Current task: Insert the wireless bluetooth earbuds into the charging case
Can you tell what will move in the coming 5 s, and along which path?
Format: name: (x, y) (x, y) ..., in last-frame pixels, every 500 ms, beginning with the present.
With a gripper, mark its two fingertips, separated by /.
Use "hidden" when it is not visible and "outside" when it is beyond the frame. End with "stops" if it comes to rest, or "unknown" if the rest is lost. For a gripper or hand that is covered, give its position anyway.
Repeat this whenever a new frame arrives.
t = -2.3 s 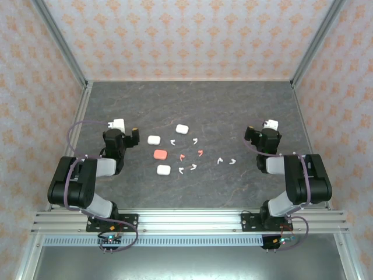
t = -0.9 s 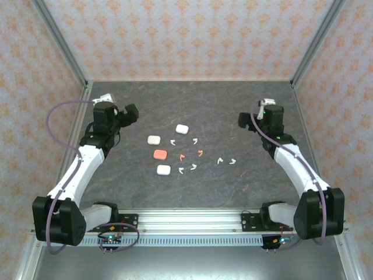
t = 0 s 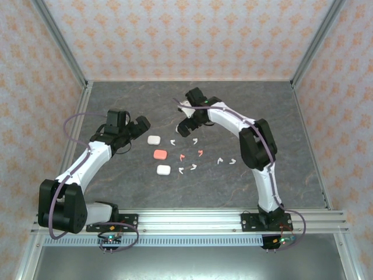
white charging case: (182, 129) hidden hidden (184, 127) (184, 122) (185, 116) (185, 113) (186, 114) (186, 115) stops
robot's left gripper: (130, 135)/(146, 124) (129, 137)/(145, 125) (129, 137)/(145, 125) (134, 130)/(150, 121) (162, 119)/(172, 115) (177, 117)/(184, 115) (183, 117)/(186, 116) (183, 116)/(185, 116) (184, 116)/(186, 118) (188, 116)/(190, 119) (187, 115)/(189, 117)
robot's right gripper: (183, 132)/(197, 120) (178, 134)/(188, 124) (181, 134)/(186, 128) (185, 136)/(189, 130) (188, 120)/(193, 114) (186, 118)/(191, 111) (185, 119)/(189, 112) (183, 125)/(192, 110) (196, 116)/(208, 107) (195, 112)/(207, 104) (194, 109)/(205, 102)

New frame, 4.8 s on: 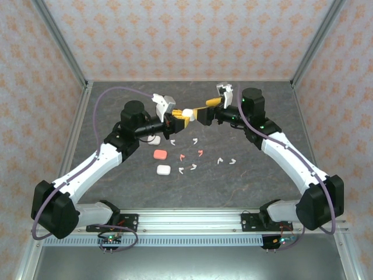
white earbud: (220, 160) (220, 160) (220, 160) (220, 160) (220, 160) (220, 160) (219, 162) (218, 157) (214, 134) (201, 122) (193, 114)
robot's left gripper: (187, 116)/(189, 118) (189, 117)/(191, 119) (187, 118)/(189, 121) (182, 120)/(184, 123) (183, 119)/(184, 122) (183, 118)/(184, 121) (183, 119)/(184, 122) (183, 119)/(184, 123) (187, 119)/(189, 122) (194, 120)/(196, 122) (194, 119)/(196, 121)
robot's right gripper: (195, 111)/(206, 103) (193, 103)/(205, 98) (207, 96)/(221, 95) (217, 132)/(228, 134) (216, 153)/(224, 153) (216, 155)/(223, 156) (217, 159)/(221, 159) (218, 160)/(221, 160) (219, 123)/(221, 123) (202, 105)/(205, 104) (193, 110)/(196, 108)

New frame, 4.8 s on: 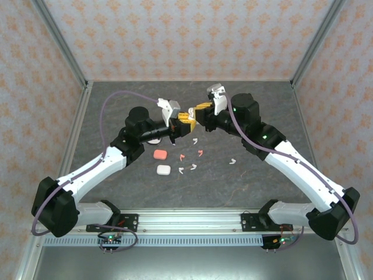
white charging case: (195, 115) (195, 116) (194, 116) (192, 116) (191, 117) (191, 117) (190, 117) (190, 117) (193, 119) (199, 124) (201, 124)
white earbud: (193, 114) hidden (197, 117) (196, 117) (195, 118) (194, 118) (194, 118) (193, 118) (197, 120) (203, 126) (205, 126)
white earbud: (233, 162) (233, 162) (233, 162) (233, 162) (233, 162) (233, 162) (233, 162) (233, 161) (230, 152) hidden (205, 121)
robot's left gripper: (194, 119)/(196, 121) (194, 119)/(196, 121) (194, 118)/(195, 121) (190, 118)/(191, 121) (189, 119)/(191, 122) (189, 121)/(191, 124) (189, 121)/(191, 124) (188, 120)/(190, 122) (191, 122)/(193, 124) (198, 127)/(199, 129) (200, 127)/(202, 129)
robot's right gripper: (195, 109)/(197, 108) (190, 114)/(194, 111) (201, 98)/(210, 95) (230, 128)/(238, 131) (231, 158)/(238, 161) (231, 156)/(236, 158) (232, 158)/(237, 159) (234, 157)/(237, 158) (230, 140)/(233, 140) (218, 118)/(221, 116) (207, 117)/(210, 115)

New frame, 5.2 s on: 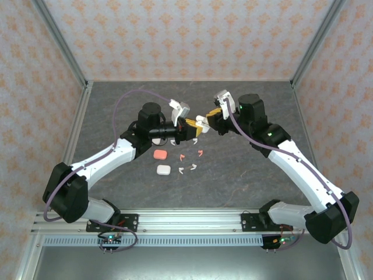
white charging case: (202, 124) (202, 125) (203, 125) (203, 124) (202, 119) (200, 114) (199, 112) (200, 112) (201, 112) (202, 114) (203, 118)
white earbud: (206, 126) (206, 126) (206, 127) (206, 125) (205, 119) (203, 113) (203, 111) (203, 111) (204, 111) hidden (206, 120)
white earbud: (205, 121) (204, 121) (202, 123) (201, 123) (199, 118) (197, 114) (197, 113) (197, 113) (198, 113) (199, 114) (200, 117)
robot's left gripper: (200, 127)/(202, 129) (201, 127)/(202, 129) (201, 128)/(203, 130) (201, 126)/(202, 128) (199, 121)/(201, 124) (197, 116)/(199, 119) (197, 114)/(200, 117) (199, 114)/(201, 118) (199, 114)/(201, 117) (200, 116)/(201, 119) (201, 120)/(202, 123)
robot's right gripper: (208, 116)/(210, 114) (209, 118)/(211, 116) (206, 121)/(209, 118) (205, 116)/(212, 112) (216, 102)/(225, 101) (210, 102)/(218, 102) (204, 107)/(211, 107) (204, 107)/(209, 107) (206, 107)/(209, 106) (206, 109)/(208, 108) (208, 112)/(210, 109)

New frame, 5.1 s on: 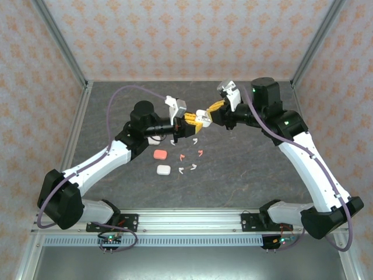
white charging case: (203, 118) (203, 120) (204, 119) (204, 118) (204, 118) (204, 118) (204, 117) (204, 118) (202, 118) (194, 108) (195, 109)
robot's left gripper: (201, 121)/(202, 124) (201, 122)/(202, 125) (202, 122)/(203, 125) (202, 121)/(203, 124) (202, 121)/(203, 124) (201, 118)/(203, 121) (203, 119)/(204, 122) (204, 119)/(205, 122) (203, 119)/(204, 122) (192, 110)/(195, 110) (193, 111)/(195, 110)
robot's right gripper: (208, 112)/(210, 109) (207, 117)/(209, 114) (210, 118)/(211, 115) (209, 120)/(210, 117) (208, 121)/(211, 116) (212, 111)/(222, 103) (203, 113)/(212, 110) (203, 115)/(208, 110) (209, 114)/(219, 109) (235, 108)/(250, 118) (234, 108)/(247, 119)

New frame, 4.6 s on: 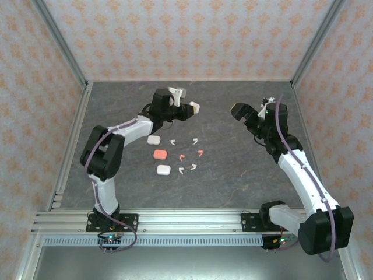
white charging case: (164, 170) (164, 170) (164, 170) (164, 170) (164, 170) (164, 170) (164, 170) hidden (164, 162) (175, 131) (176, 128)
robot's left gripper: (192, 109)/(194, 109) (194, 111)/(196, 110) (191, 111)/(197, 110) (178, 105)/(185, 103) (149, 107)/(157, 102) (122, 126)/(129, 118) (117, 132)/(125, 123) (117, 132)/(125, 124) (120, 129)/(128, 122) (153, 117)/(160, 115) (172, 122)/(177, 123)
robot's right gripper: (234, 108)/(247, 119) (233, 109)/(247, 120) (233, 113)/(248, 125) (231, 120)/(248, 128) (183, 152)/(201, 147) (159, 172)/(172, 159) (163, 175)/(171, 161) (165, 176)/(170, 166) (168, 166)/(172, 159) (178, 137)/(183, 128) (180, 132)/(185, 123)

